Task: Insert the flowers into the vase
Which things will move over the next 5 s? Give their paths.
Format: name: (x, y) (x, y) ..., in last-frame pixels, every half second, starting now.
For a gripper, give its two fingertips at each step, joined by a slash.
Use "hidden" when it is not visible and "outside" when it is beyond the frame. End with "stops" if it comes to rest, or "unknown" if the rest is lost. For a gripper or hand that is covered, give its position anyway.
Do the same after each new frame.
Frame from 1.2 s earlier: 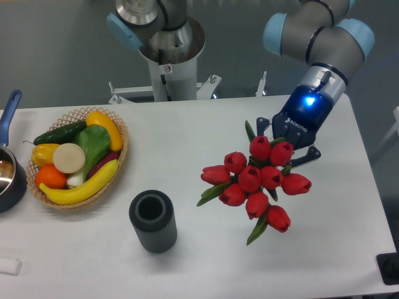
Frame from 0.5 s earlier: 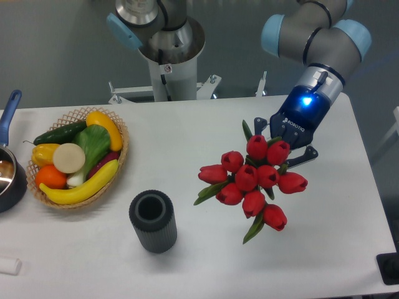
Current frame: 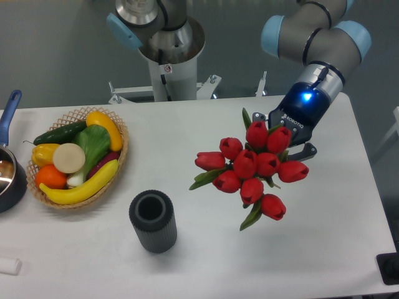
red tulip bouquet: (251, 169) (222, 163) (185, 158) (133, 152) (117, 151) (115, 158) (118, 170) (120, 182) (123, 192) (124, 196) (125, 201)
gripper: (259, 176)/(252, 171) (247, 174)/(241, 170) (204, 177)/(199, 172) (156, 175)/(152, 170) (141, 172)/(137, 166) (140, 176)/(136, 170) (143, 185)/(139, 179) (144, 195)/(140, 189) (146, 201)/(142, 195) (145, 204)/(140, 197) (146, 207)/(141, 200)

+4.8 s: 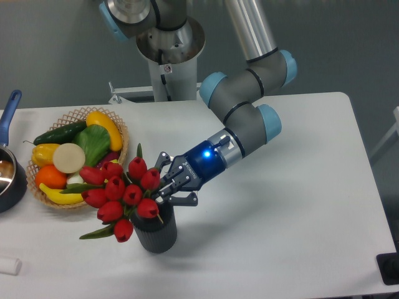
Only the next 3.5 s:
red tulip bouquet: (124, 197) (126, 206) (129, 215) (134, 213) (136, 211) stops
gripper: (145, 205)/(141, 198) (148, 210)/(144, 203) (152, 216)/(144, 203) (167, 222)/(145, 189) (184, 209)/(158, 178) (250, 185)/(215, 162) (348, 145)/(304, 135) (347, 123)/(313, 107)

